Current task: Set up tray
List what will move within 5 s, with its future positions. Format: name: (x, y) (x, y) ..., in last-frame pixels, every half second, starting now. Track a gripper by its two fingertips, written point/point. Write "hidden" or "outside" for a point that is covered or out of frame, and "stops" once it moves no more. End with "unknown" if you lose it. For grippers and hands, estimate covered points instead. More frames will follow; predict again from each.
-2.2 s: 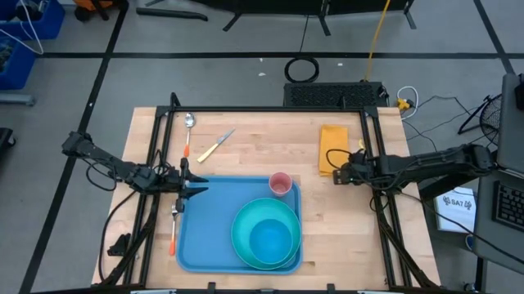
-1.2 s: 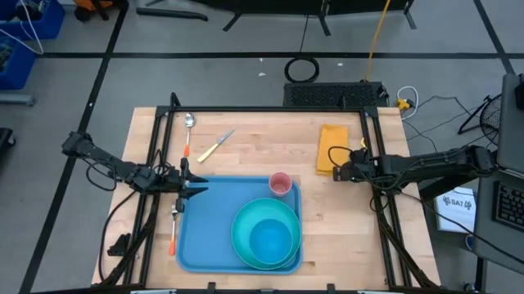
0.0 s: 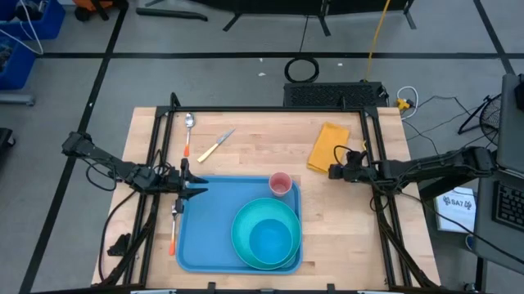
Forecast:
yellow napkin: (328, 148) (323, 147) (289, 156) (255, 166) (228, 184) (220, 210) (212, 225) (217, 226) (223, 227) (226, 228) (228, 229)
robot's left gripper: (209, 183)/(208, 190) (209, 182)/(208, 189) (209, 181)/(209, 187) (209, 180)/(209, 187) (209, 179)/(209, 186) (209, 176)/(209, 183) (209, 176)/(209, 183) (209, 177)/(209, 183) (209, 177)/(209, 183) (210, 190)/(209, 196) (214, 205)/(214, 206)
robot's right gripper: (329, 171)/(334, 171) (322, 156)/(322, 156) (310, 151)/(310, 151) (264, 155)/(264, 155) (235, 177)/(235, 177) (224, 201)/(224, 201) (216, 216)/(216, 216) (218, 222)/(217, 220) (223, 235)/(220, 230) (227, 227)/(222, 220) (250, 173)/(251, 163)

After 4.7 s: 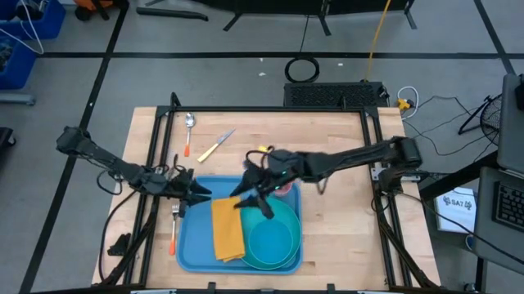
yellow napkin: (228, 229) (228, 229) (228, 229) (224, 228) (217, 227) (209, 215) (206, 213) (210, 222) (215, 226) (211, 228) (204, 229)
robot's left gripper: (212, 194)/(211, 199) (218, 210)/(218, 211) (221, 221)/(221, 221) (217, 220)/(217, 220) (207, 222)/(207, 222) (199, 202)/(199, 202) (212, 204)/(212, 204) (215, 218)/(215, 218) (219, 222)/(219, 222) (215, 223)/(215, 223) (207, 224)/(207, 224)
robot's right gripper: (234, 207)/(231, 198) (264, 154)/(267, 145) (287, 147)/(291, 139) stops

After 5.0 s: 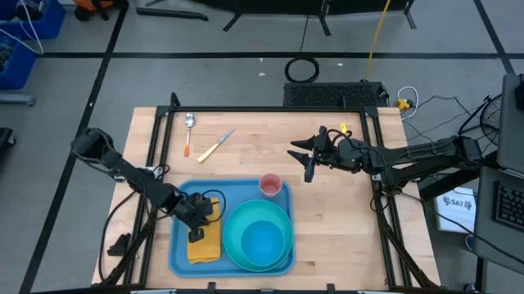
yellow napkin: (204, 229) (199, 226) (201, 228) (201, 228) (201, 228) (201, 228) (201, 228) (210, 228) (217, 226) (227, 225) (234, 224)
blue tray: (232, 228) (232, 228) (232, 228) (232, 228) (232, 228) (232, 228) (232, 228) (241, 227) (248, 226) (257, 225) (264, 225)
green plate: (258, 235) (258, 235) (258, 235) (258, 235) (258, 235) (258, 235) (258, 235) (267, 235) (274, 235) (284, 235) (291, 235)
blue bowl: (263, 243) (263, 243) (263, 243) (263, 243) (263, 243) (263, 243) (263, 243) (273, 243) (281, 242) (290, 242) (298, 243)
pink cup: (270, 185) (270, 185) (270, 185) (270, 185) (270, 185) (270, 185) (270, 185) (279, 185) (287, 185) (299, 186) (307, 186)
robot's left gripper: (207, 224)/(207, 224) (203, 220)/(203, 220) (207, 223)/(207, 224) (189, 214)/(189, 215) (172, 207)/(173, 207) (166, 210)/(172, 213) (160, 219)/(166, 221) (170, 228)/(176, 229) (181, 221)/(186, 223) (193, 215)/(199, 217) (200, 211)/(205, 214)

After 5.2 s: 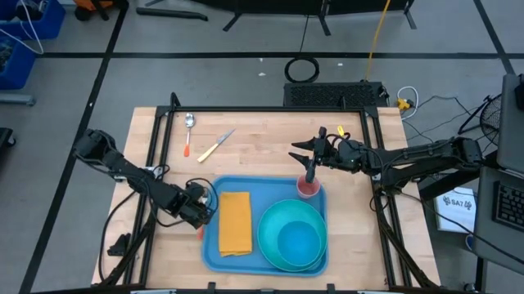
orange-handled fork: (203, 215) (200, 211) (198, 210) (198, 210) (196, 208) (197, 205) (206, 205) (227, 207) (228, 221) stops
robot's left gripper: (195, 206)/(200, 209) (195, 199)/(200, 202) (195, 205)/(200, 206) (195, 205)/(200, 206) (198, 204)/(199, 205) (201, 200)/(202, 200) (210, 200)/(210, 200) (229, 204)/(229, 205) (230, 220)/(230, 220) (230, 217)/(231, 217) (227, 224)/(229, 224)
robot's right gripper: (289, 150)/(292, 143) (289, 150)/(292, 143) (289, 150)/(292, 143) (289, 150)/(292, 143) (301, 165)/(301, 158) (327, 172)/(327, 167) stops

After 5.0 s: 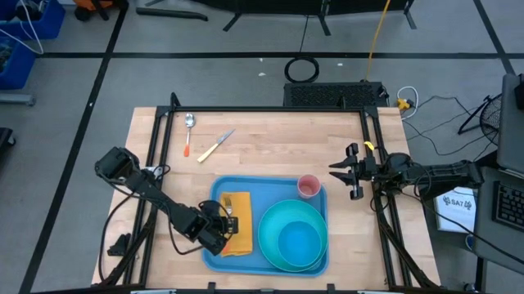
orange-handled spoon: (188, 135) (188, 135) (188, 135) (188, 135) (188, 135) (188, 135) (188, 135) (188, 135) (189, 135) (193, 136) (199, 138)
robot's left gripper: (227, 224)/(229, 224) (224, 220)/(231, 221) (199, 167)/(206, 169) (186, 134)/(193, 136) (179, 137)/(186, 138) (185, 135)/(192, 135) (185, 136)/(191, 136) (183, 138)/(190, 138) (187, 140)/(193, 141) (190, 142)/(191, 142) (191, 140)/(192, 140)

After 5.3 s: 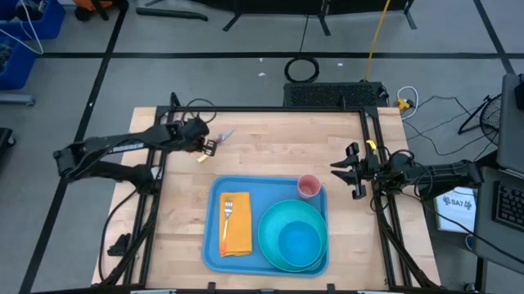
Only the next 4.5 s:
orange-handled spoon: (203, 139) (215, 151) (222, 149) stops
robot's left gripper: (203, 141)/(203, 141) (209, 154)/(209, 154) (217, 154)/(222, 156) (215, 143)/(219, 151) (211, 140)/(211, 149) (204, 136)/(211, 140) (199, 135)/(205, 138) (202, 132)/(209, 135) (198, 133)/(205, 136) (200, 136)/(206, 139)

